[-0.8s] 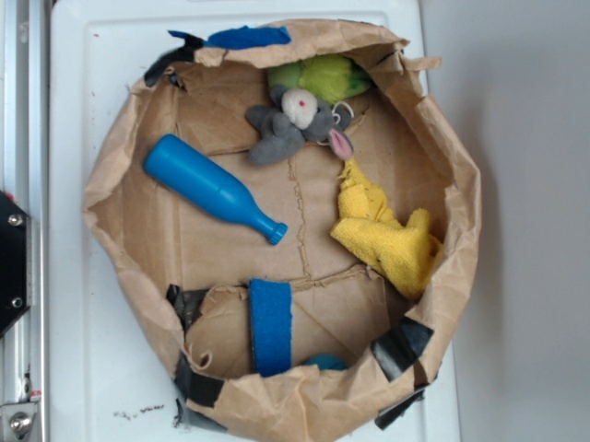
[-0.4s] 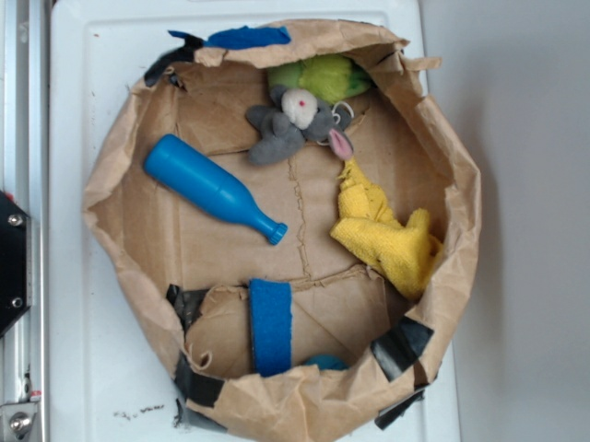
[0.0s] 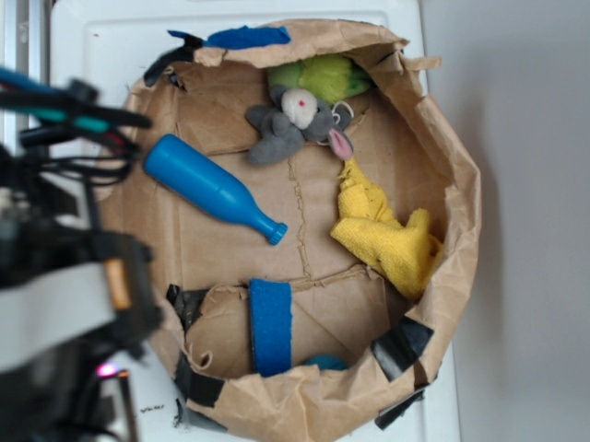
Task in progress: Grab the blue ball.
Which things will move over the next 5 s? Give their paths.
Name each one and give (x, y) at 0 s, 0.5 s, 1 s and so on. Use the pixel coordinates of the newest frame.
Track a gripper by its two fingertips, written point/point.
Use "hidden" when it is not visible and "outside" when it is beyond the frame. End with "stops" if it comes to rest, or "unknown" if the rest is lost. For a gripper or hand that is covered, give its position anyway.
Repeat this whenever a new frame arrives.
yellow cloth: (386, 237) (386, 237) (386, 237) (386, 237) (386, 237) (387, 242) (387, 250) (389, 241) (388, 241) (384, 237) (381, 230)
blue sponge: (271, 328) (271, 328) (271, 328) (271, 328) (271, 328) (271, 328) (271, 328) (271, 328) (271, 331) (272, 326) (272, 314)
black robot gripper: (69, 355)/(115, 285) (158, 324)/(211, 259) (184, 299)/(244, 238) (246, 295)/(308, 234) (288, 249)/(349, 195) (290, 243)/(353, 203) (275, 272)/(343, 250) (267, 274)/(339, 260) (270, 295)/(341, 278) (277, 328)/(344, 311) (284, 350)/(347, 336)

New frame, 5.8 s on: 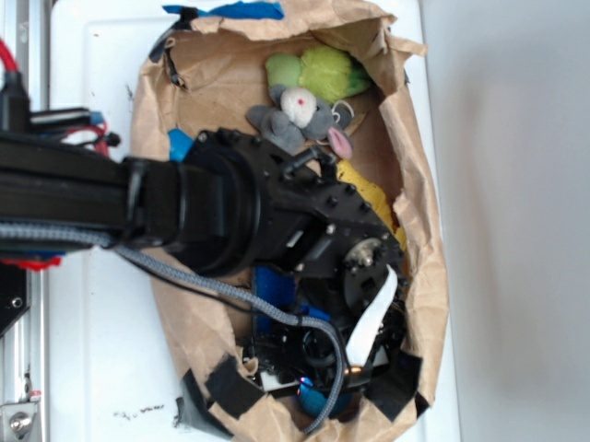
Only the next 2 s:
blue ball: (324, 392) (309, 343) (295, 294) (281, 246) (294, 219)
yellow cloth: (376, 218) (378, 227) (380, 236) (382, 245) (383, 247)
black robot gripper: (297, 386)/(350, 376) (285, 341)/(334, 325) (273, 295)/(317, 274) (261, 250)/(300, 224) (272, 225)/(313, 198)

